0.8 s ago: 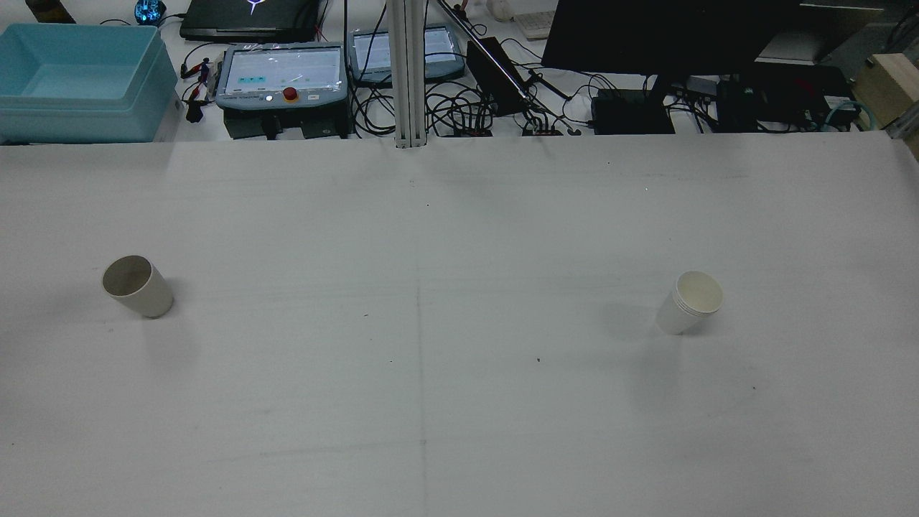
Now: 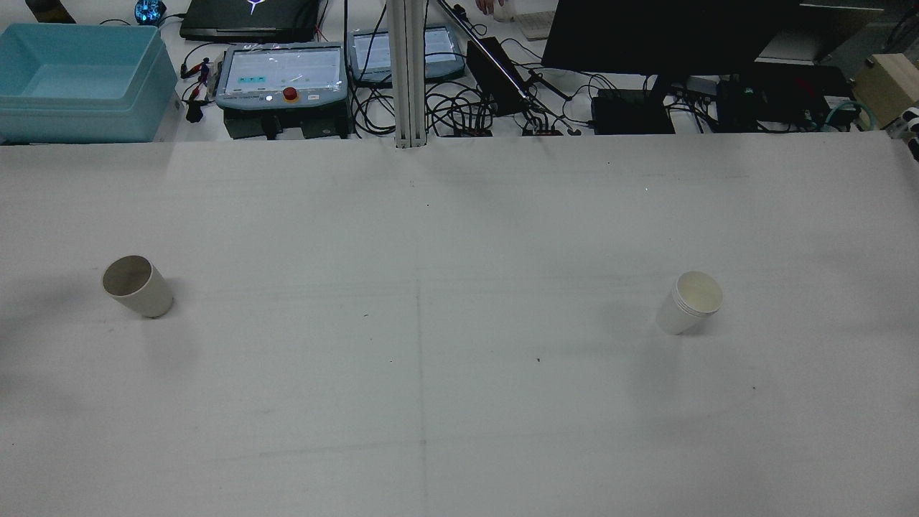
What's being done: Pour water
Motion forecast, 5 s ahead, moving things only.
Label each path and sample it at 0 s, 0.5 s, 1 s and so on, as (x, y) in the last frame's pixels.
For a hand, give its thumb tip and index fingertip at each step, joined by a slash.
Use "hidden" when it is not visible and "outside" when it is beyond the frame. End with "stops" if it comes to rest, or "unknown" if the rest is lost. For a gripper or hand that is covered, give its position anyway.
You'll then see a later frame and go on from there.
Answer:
left robot hand: outside (43, 350)/(96, 213) (101, 337)/(137, 213) (111, 334)/(140, 213) (120, 331)/(144, 213) (129, 329)/(152, 213) (139, 326)/(164, 217) (137, 327)/(162, 248) (141, 324)/(161, 264) (150, 307)/(160, 261) (153, 289)/(157, 253)
right robot hand: (916, 155)/(903, 115) (912, 163)/(895, 127) (916, 175)/(902, 138) (916, 175)/(902, 138) (916, 175)/(902, 138) (916, 174)/(903, 136) (918, 175)/(905, 138) (918, 173)/(907, 139) (918, 172)/(909, 139) (918, 172)/(909, 139) outside

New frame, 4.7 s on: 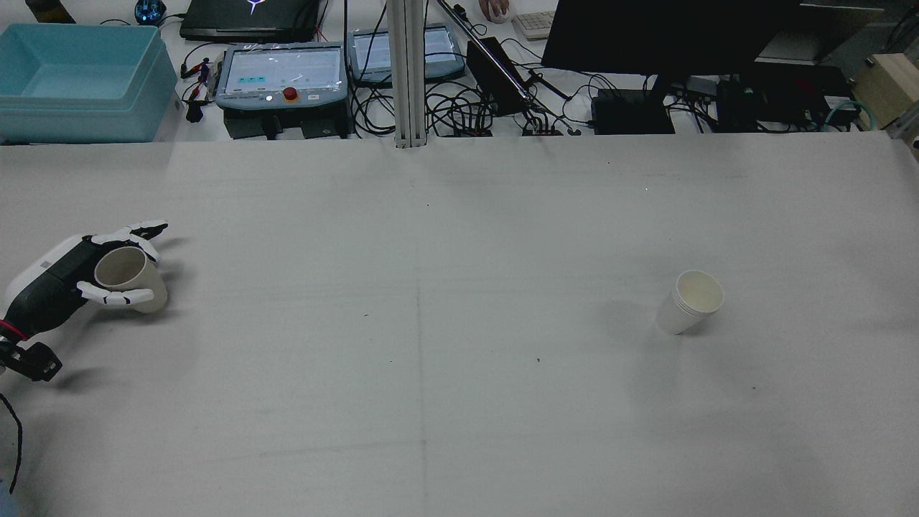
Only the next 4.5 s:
beige paper cup: (131, 279) (131, 269) (132, 259) (126, 258) (117, 262) (114, 263) (111, 261) (116, 258) (126, 255) (194, 268)
white paper cup: (689, 302) (689, 302) (689, 302) (689, 302) (689, 302) (689, 303) (685, 309) (695, 278) (715, 222) (800, 102)
left robot hand: (152, 294)/(157, 258) (153, 283)/(158, 248) (155, 271)/(159, 238) (149, 269)/(154, 236) (140, 271)/(145, 238) (137, 271)/(141, 238) (134, 269)/(138, 238) (140, 267)/(145, 235) (152, 265)/(156, 232) (218, 280)/(225, 247)
right robot hand: outside outside (774, 304)/(758, 203) (748, 320)/(734, 218) (708, 345)/(694, 243) (680, 349)/(661, 271) (665, 346)/(648, 295) (675, 314)/(656, 265) (699, 268)/(674, 205) (780, 162)/(737, 93)

